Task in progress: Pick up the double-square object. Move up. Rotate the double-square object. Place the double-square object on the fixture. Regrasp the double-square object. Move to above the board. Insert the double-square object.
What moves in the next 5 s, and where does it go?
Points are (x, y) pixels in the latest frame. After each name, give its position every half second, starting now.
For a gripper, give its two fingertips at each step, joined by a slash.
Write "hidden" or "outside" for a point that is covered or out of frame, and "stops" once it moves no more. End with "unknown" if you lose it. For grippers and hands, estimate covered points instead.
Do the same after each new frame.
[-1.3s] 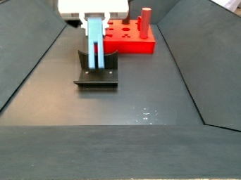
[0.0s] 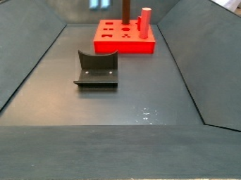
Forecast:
light blue double-square object: (99, 2) hidden hidden hidden hidden (120, 5) (113, 7) (106, 9) (107, 12) (107, 13) (107, 14)
gripper: outside outside outside outside outside outside outside outside outside (101, 2)/(110, 1) (102, 12)/(111, 11)

